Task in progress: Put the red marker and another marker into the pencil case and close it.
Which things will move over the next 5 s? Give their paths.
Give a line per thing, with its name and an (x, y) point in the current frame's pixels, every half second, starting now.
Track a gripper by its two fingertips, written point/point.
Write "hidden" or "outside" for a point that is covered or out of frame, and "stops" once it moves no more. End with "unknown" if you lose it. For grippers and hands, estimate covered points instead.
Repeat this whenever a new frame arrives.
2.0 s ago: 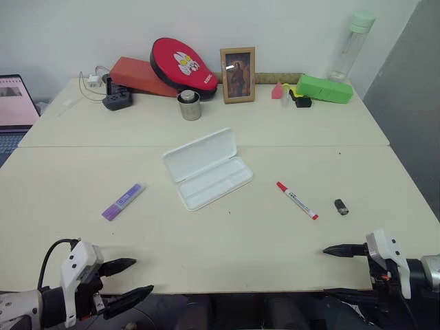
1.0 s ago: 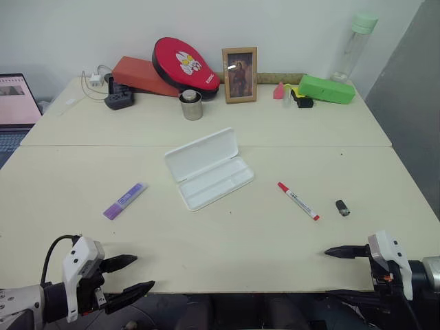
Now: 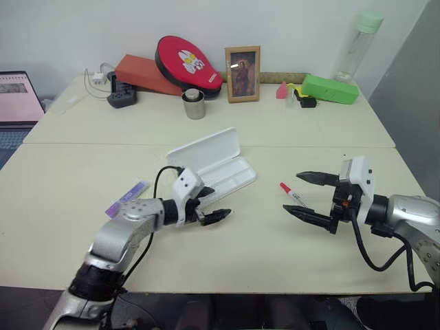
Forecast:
white pencil case: (209, 169) (209, 169) (211, 169) (207, 182) (210, 188) (211, 191) stops
red-capped marker: (298, 201) (298, 201) (298, 201) (298, 201) (298, 201) (298, 201) (298, 201) (298, 201) (299, 198) (302, 195) (240, 194)
left gripper: (214, 190)/(231, 210) (221, 191)/(235, 208) (223, 195)/(229, 201) (215, 210)/(218, 214) (211, 217)/(214, 222) (214, 214)/(216, 227) (219, 206)/(220, 235) (233, 170)/(246, 199) (246, 166)/(262, 196) (243, 166)/(259, 197) (174, 190)/(191, 218)
right gripper: (296, 175)/(283, 206) (296, 174)/(282, 205) (294, 173)/(281, 205) (294, 173)/(282, 205) (297, 174)/(285, 207) (297, 176)/(285, 208) (298, 175)/(285, 206) (311, 190)/(293, 206) (308, 192)/(297, 201) (307, 195)/(302, 199) (247, 190)/(247, 199)

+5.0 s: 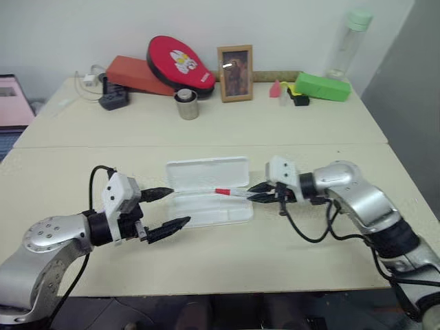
red-capped marker: (240, 194) (219, 199) (211, 199) (213, 203) stops
purple marker: hidden (122, 201) (122, 201) (122, 201) (122, 201) (119, 201) (136, 202) (165, 204) (194, 208) (195, 215) (196, 213)
left gripper: (174, 190)/(191, 218) (155, 196)/(174, 223) (154, 192)/(175, 218) (152, 192)/(175, 216) (114, 190)/(139, 205) (109, 195)/(132, 207) (131, 198)/(146, 208) (163, 199)/(173, 211) (196, 202)/(200, 217) (195, 208)/(198, 222) (197, 206)/(198, 225)
right gripper: (247, 190)/(247, 199) (225, 194)/(224, 201) (215, 191)/(215, 202) (209, 178)/(212, 209) (216, 174)/(217, 210) (225, 168)/(221, 203) (235, 167)/(231, 202) (249, 168)/(244, 203) (263, 171)/(258, 204) (269, 171)/(260, 204) (270, 171)/(260, 203)

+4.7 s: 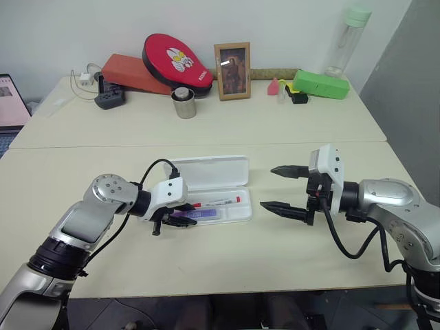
small black eraser: hidden hidden hidden (339, 205) (328, 202) (300, 194) (272, 185) (242, 199) (240, 209) stops
left gripper: (196, 208)/(197, 222) (198, 204)/(199, 227) (217, 190)/(222, 220) (249, 170)/(259, 203) (256, 167)/(269, 200) (232, 170)/(244, 203) (209, 174)/(220, 206) (187, 181)/(198, 213) (184, 182)/(196, 214) (178, 171)/(193, 201) (157, 150)/(177, 176)
right gripper: (270, 171)/(260, 203) (271, 171)/(260, 203) (296, 176)/(282, 203) (337, 185)/(317, 203) (340, 190)/(321, 202) (306, 185)/(294, 195) (272, 181)/(267, 188) (241, 195)/(240, 203) (239, 199)/(236, 212) (237, 170)/(231, 194) (240, 134)/(232, 156)

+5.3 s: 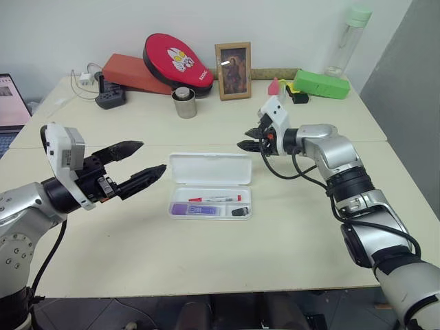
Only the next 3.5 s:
white pencil case: (210, 186) (210, 186) (210, 191) (209, 196) (208, 202) stops
left gripper: (144, 143)/(166, 166) (144, 144)/(166, 166) (150, 156)/(170, 181) (158, 171)/(175, 198) (166, 186)/(180, 216) (168, 183)/(183, 211) (140, 172)/(161, 193) (102, 159)/(129, 172)
right gripper: (245, 133)/(236, 144) (238, 141)/(236, 144) (234, 159)/(233, 162) (232, 179)/(231, 182) (230, 198)/(230, 201) (229, 196)/(228, 199) (251, 178)/(247, 184) (288, 154)/(278, 166)

